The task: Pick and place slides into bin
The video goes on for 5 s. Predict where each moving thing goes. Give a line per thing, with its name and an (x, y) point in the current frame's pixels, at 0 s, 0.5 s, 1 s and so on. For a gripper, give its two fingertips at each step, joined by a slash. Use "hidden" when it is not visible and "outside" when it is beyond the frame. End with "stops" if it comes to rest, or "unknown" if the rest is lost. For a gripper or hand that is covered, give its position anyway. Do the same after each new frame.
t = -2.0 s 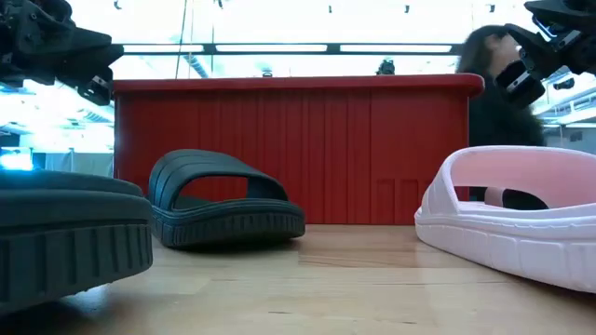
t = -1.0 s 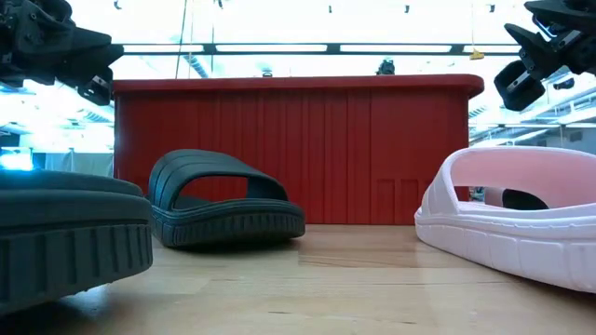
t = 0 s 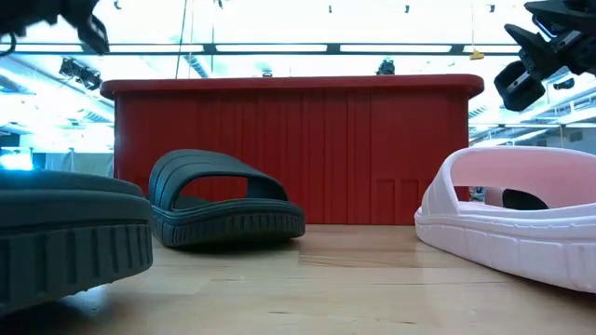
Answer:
right gripper: (505, 26)/(525, 5) (498, 31)/(518, 12) outside outside outside outside outside outside (570, 188)/(592, 190) (567, 200)/(590, 202) (565, 208)/(584, 210)

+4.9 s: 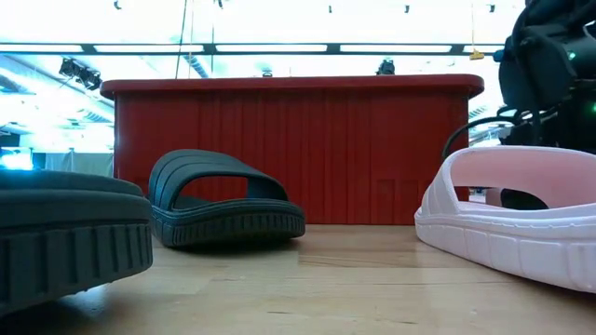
pink slide sandal: (549, 195) (549, 195) hidden (561, 79) hidden hidden hidden hidden hidden hidden hidden
right gripper: (565, 208)/(587, 210) (564, 198)/(573, 200) (551, 145)/(559, 146) outside outside outside outside (371, 130)/(379, 130) (370, 132)/(382, 132) (370, 135)/(385, 135) (374, 112)/(388, 112)

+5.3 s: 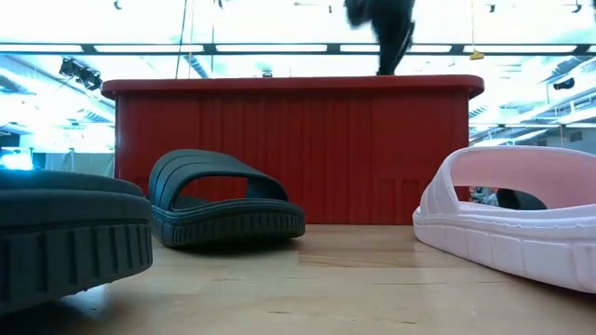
pink slide sandal: (516, 220) (516, 220) (516, 220) (516, 220) (517, 216) (517, 180) hidden hidden hidden hidden hidden
right gripper: (380, 76)/(391, 76) outside outside outside (458, 143)/(477, 160) (456, 149)/(464, 160) outside outside outside outside outside

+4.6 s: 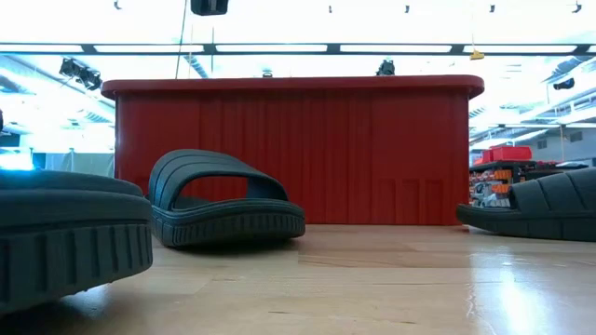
left gripper: outside outside outside (222, 26)/(233, 22) (241, 59)/(252, 56) (260, 93)/(271, 89) (276, 124)/(288, 121) (282, 141)/(293, 138) (293, 127)/(306, 123) (303, 114)/(319, 106) (310, 102)/(331, 87)

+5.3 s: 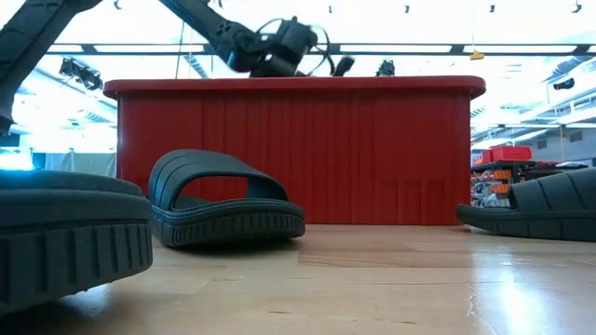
left gripper: (315, 95)/(339, 76) (311, 15)/(316, 14) outside outside outside outside outside outside outside outside outside
right gripper: outside outside outside outside outside outside (573, 151)/(594, 154) (537, 174)/(592, 180) outside outside outside

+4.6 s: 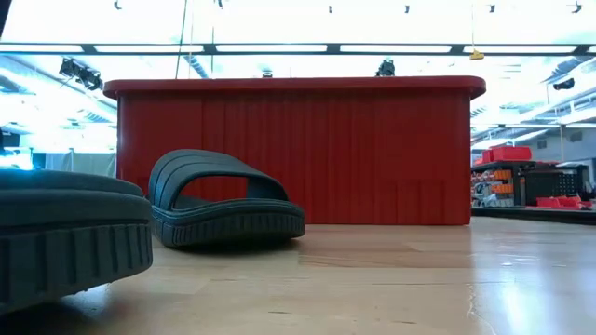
black slide sandal: hidden hidden hidden hidden hidden hidden hidden (302, 45) (271, 69) (287, 73) hidden
left gripper: outside outside outside outside outside outside outside outside (261, 51)/(271, 50) (269, 66)/(280, 61) (279, 104)/(292, 100)

